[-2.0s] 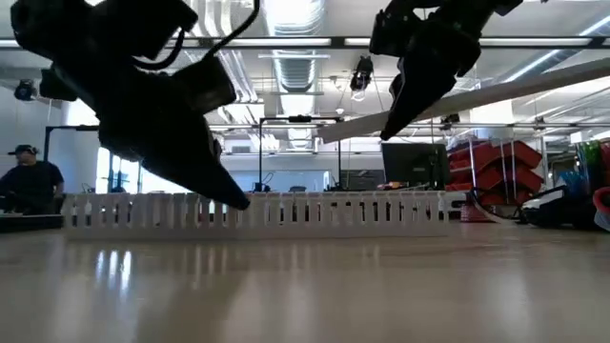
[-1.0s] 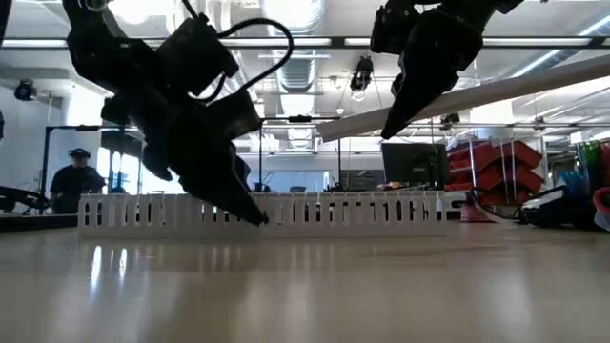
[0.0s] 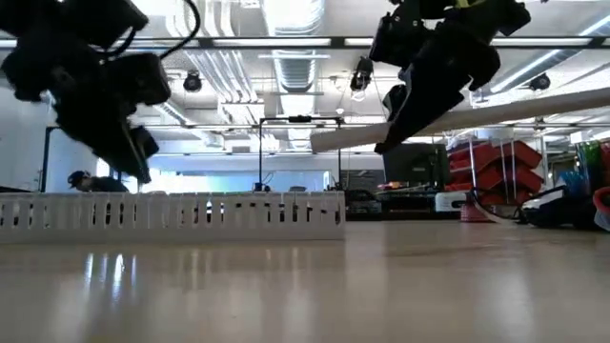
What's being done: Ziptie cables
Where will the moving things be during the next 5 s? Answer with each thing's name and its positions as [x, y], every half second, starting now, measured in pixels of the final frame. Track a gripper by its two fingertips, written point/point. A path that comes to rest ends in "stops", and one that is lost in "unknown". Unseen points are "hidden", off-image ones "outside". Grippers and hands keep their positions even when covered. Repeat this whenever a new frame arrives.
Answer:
white slotted cable duct: [147, 217] [147, 217] [147, 217] [147, 217] [147, 217] [147, 217] [144, 217] [136, 217] [130, 217] [135, 208] [137, 211]
long white duct cover strip: [484, 116] [502, 135] [503, 149] [499, 156] [499, 160] [493, 162] [465, 166] [436, 169] [419, 171] [415, 153] [417, 143]
left gripper: [146, 183]/[149, 179] [242, 185]/[244, 181] [262, 197]/[270, 192] [269, 196]/[274, 191] [276, 212]/[275, 204] [281, 237]/[274, 225] [268, 230]/[266, 220] [234, 214]/[241, 206] [216, 219]/[228, 208] [219, 197]/[232, 189] [243, 168]/[251, 164]
right gripper: [377, 152]/[387, 138] [415, 179]/[404, 171] [420, 187]/[404, 181] [411, 189]/[397, 180] [409, 192]/[396, 182] [397, 191]/[385, 182] [361, 190]/[352, 178] [331, 197]/[324, 184] [312, 201]/[307, 187] [309, 182]/[305, 171] [308, 166]/[308, 157]

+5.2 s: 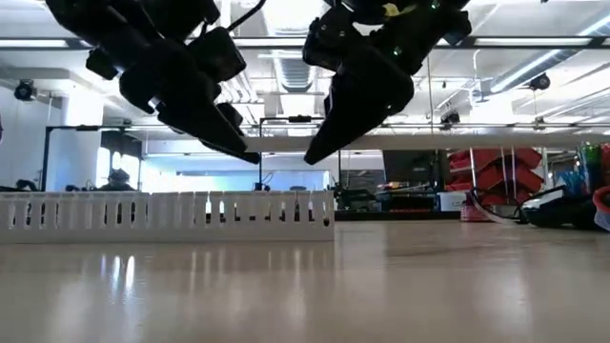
long white duct cover strip: [419, 143] [423, 150] [427, 157] [423, 181] [415, 209] [415, 209] [411, 208] [407, 177] [417, 136] [433, 146] [441, 154]
left gripper: [256, 163]/[260, 157] [262, 163]/[266, 158] [268, 164]/[271, 159] [269, 163]/[272, 159] [265, 164]/[268, 159] [259, 167]/[262, 162] [260, 163]/[263, 158] [252, 135]/[258, 130] [239, 100]/[254, 91] [248, 119]/[264, 100] [259, 133]/[272, 103]
right gripper: [307, 163]/[310, 154] [297, 154]/[299, 146] [286, 145]/[289, 137] [281, 156]/[282, 150] [287, 172]/[285, 167] [336, 176]/[327, 167] [378, 205]/[367, 193] [379, 176]/[376, 165] [379, 126]/[378, 114] [383, 131]/[381, 119] [387, 137]/[385, 125]

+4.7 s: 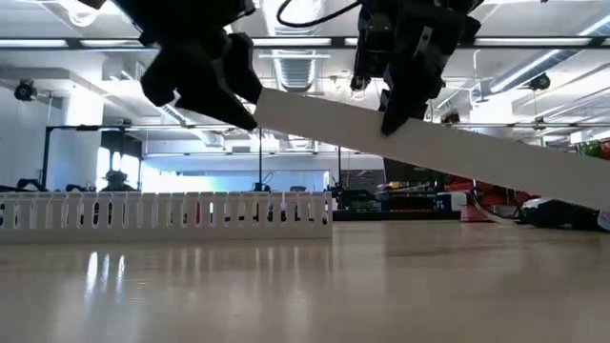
long white duct cover strip: [438, 150] [442, 157] [438, 143] [435, 132] [438, 136] [438, 127] [435, 135] [419, 114] [372, 92] [374, 89] [378, 88]
left gripper: [254, 130]/[268, 106] [262, 135]/[274, 102] [274, 134]/[292, 83] [288, 132]/[308, 70] [305, 123]/[316, 74] [307, 119]/[312, 77] [282, 134]/[292, 95] [269, 120]/[276, 104] [254, 106]/[254, 93] [255, 107]/[255, 89] [261, 106]/[262, 88]
right gripper: [385, 134]/[383, 122] [389, 139]/[386, 127] [389, 125]/[386, 113] [388, 114]/[386, 103] [386, 119]/[384, 107] [384, 112]/[382, 100] [374, 113]/[363, 104] [324, 75]/[323, 69] [280, 48]/[286, 42] [260, 67]/[279, 63] [261, 71]/[279, 73]

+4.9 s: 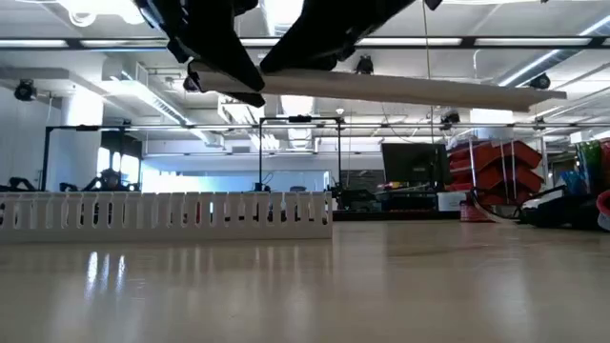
long white duct cover strip: [377, 89] [382, 84] [385, 83] [386, 88] [385, 88] [384, 107] [382, 141] [380, 174] [387, 188] [397, 182] [400, 181]
left gripper: [261, 106]/[262, 89] [263, 105]/[263, 88] [264, 106]/[264, 89] [265, 108]/[265, 91] [266, 108]/[266, 91] [252, 130]/[255, 113] [228, 168]/[237, 150] [204, 206]/[219, 188] [192, 235]/[202, 212] [195, 238]/[201, 215] [196, 238]/[204, 215]
right gripper: [261, 71]/[280, 72] [260, 72]/[276, 73] [258, 74]/[272, 75] [260, 79]/[273, 78] [262, 81]/[275, 79] [266, 106]/[276, 101] [272, 146]/[277, 137] [278, 186]/[278, 172] [280, 203]/[278, 186] [289, 201]/[284, 183] [294, 199]/[289, 184]

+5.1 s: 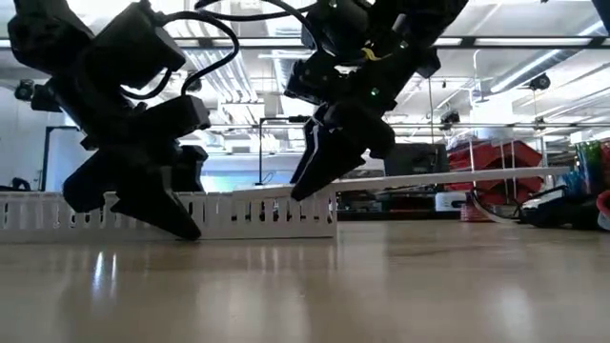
white slotted cable duct: [143, 217] [145, 217] [148, 217] [144, 217] [145, 217] [152, 217] [159, 217] [164, 217] [170, 217] [178, 214] [184, 211]
long white duct cover strip: [400, 181] [391, 189] [375, 194] [355, 194] [356, 194] [363, 194] [362, 194] [358, 193] [354, 191] [348, 189] [338, 186]
left gripper: [196, 238]/[205, 215] [199, 238]/[207, 216] [203, 238]/[209, 217] [207, 239]/[211, 218] [133, 201]/[160, 195] [125, 241]/[141, 219] [133, 241]/[146, 220] [138, 241]/[150, 220] [143, 241]/[153, 221] [151, 239]/[159, 219] [159, 237]/[165, 216]
right gripper: [295, 199]/[290, 185] [283, 202]/[281, 189] [264, 203]/[266, 191] [239, 203]/[245, 191] [241, 204]/[247, 191] [251, 204]/[254, 192] [248, 203]/[252, 192] [249, 203]/[250, 190] [247, 201]/[249, 190] [235, 199]/[240, 188] [220, 196]/[225, 186]

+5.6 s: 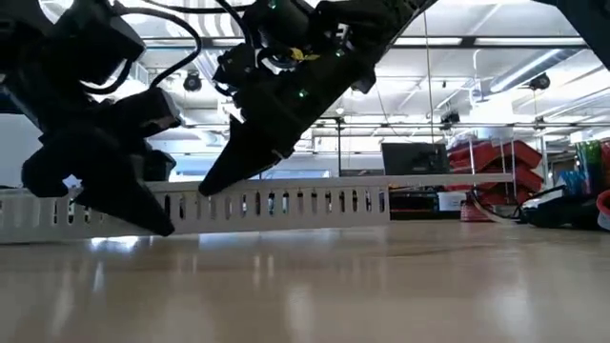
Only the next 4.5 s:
white slotted cable duct: [193, 208] [201, 216] [217, 216] [219, 216] [220, 216] [223, 215] [226, 216] [238, 206] [254, 193] [259, 192]
long white duct cover strip: [327, 182] [339, 192] [356, 192] [347, 191] [344, 190] [346, 190] [345, 191] [331, 179] [316, 162] [319, 162]
left gripper: [170, 233]/[173, 212] [123, 237]/[143, 215] [121, 241]/[128, 223] [119, 243]/[128, 224] [122, 242]/[132, 223] [129, 242]/[137, 223] [134, 242]/[140, 223] [148, 235]/[152, 215] [172, 219]/[174, 200] [190, 201]/[192, 190]
right gripper: [202, 193]/[208, 184] [222, 202]/[228, 191] [246, 201]/[251, 191] [231, 201]/[236, 190] [231, 201]/[235, 190] [238, 202]/[237, 188] [234, 203]/[235, 189] [211, 193]/[216, 182] [185, 179]/[191, 170] [179, 174]/[185, 167]

